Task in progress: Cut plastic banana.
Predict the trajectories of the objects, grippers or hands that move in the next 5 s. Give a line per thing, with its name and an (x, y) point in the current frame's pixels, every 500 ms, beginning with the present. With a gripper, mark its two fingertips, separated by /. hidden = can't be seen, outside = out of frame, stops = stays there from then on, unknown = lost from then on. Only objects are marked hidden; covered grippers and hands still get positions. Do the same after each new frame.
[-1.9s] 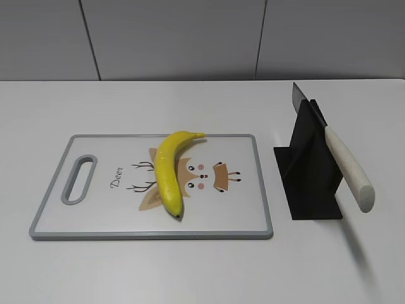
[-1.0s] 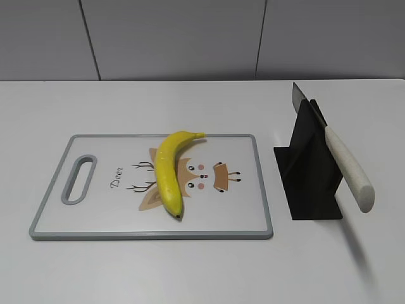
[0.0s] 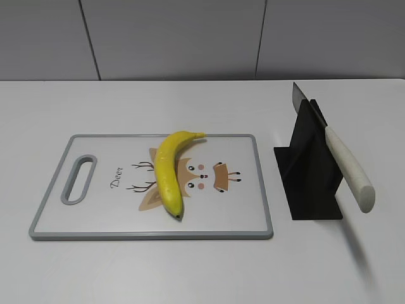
white-handled kitchen knife: (330, 143) (330, 143) (330, 143) (330, 143) (330, 143) (330, 143) (331, 143) (331, 134) (328, 106) (315, 96) (268, 98)
robot's right gripper: outside outside (376, 133)/outside (332, 158)/(372, 151) (322, 176)/(359, 169) (323, 178)/(355, 172) (332, 185)/(362, 180) (339, 179)/(354, 177) (334, 132)/(348, 129) (338, 111)/(349, 106) (305, 115)/(310, 108)

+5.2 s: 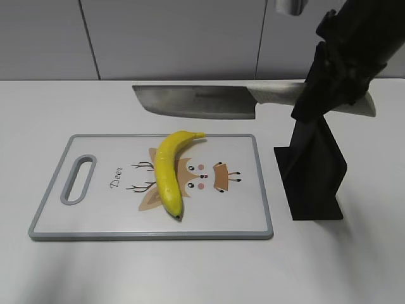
white-handled kitchen knife: (248, 100) (203, 115) (192, 104) (185, 106) (186, 123) (187, 146) (188, 150) (189, 151) (189, 151) (189, 151) (191, 139)
robot's left gripper: outside (93, 76)/(90, 105) (115, 99)/(109, 125) (112, 110)/(112, 111) (118, 124)/(118, 125) (126, 148)/(125, 149) (130, 152)/(130, 153) (131, 152)/(131, 153) (132, 153)/(132, 154) (133, 154)/(133, 155) (130, 143)/(130, 144)
robot's right gripper: (298, 117)/(301, 109) (263, 125)/(263, 117) (249, 116)/(249, 109) (244, 118)/(244, 110) (239, 133)/(239, 126) (237, 158)/(237, 151) (238, 169)/(238, 162) (239, 169)/(239, 162) (239, 169)/(239, 162) (240, 170)/(240, 163) (242, 152)/(242, 144)

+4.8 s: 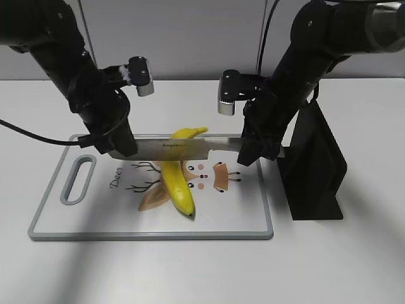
white-handled kitchen knife: (191, 149) (191, 119) (225, 91) (271, 77) (310, 98) (350, 118) (347, 142) (339, 141) (341, 149) (340, 149) (338, 148)
robot's left gripper: (133, 150)/(132, 152) (124, 116)/(124, 121) (113, 50)/(121, 82) outside/(72, 17) outside/(23, 37) outside outside outside stops
robot's right gripper: (241, 161)/(241, 154) (246, 133)/(246, 125) (270, 111)/(272, 103) (314, 78)/(320, 70) (374, 107)/(387, 103) (366, 153)/(380, 153) (353, 180)/(367, 180) (339, 187)/(352, 188) (343, 192)/(357, 193) (343, 182)/(357, 183) (340, 189)/(354, 190)

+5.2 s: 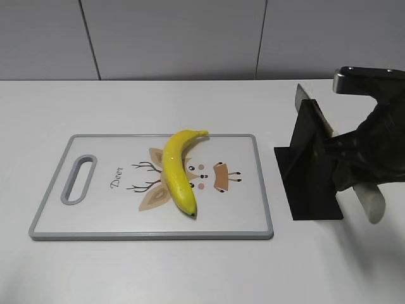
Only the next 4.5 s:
robot's right gripper: (339, 186)/(354, 186) (325, 174)/(356, 174) (344, 125)/(394, 114) outside outside outside outside stops

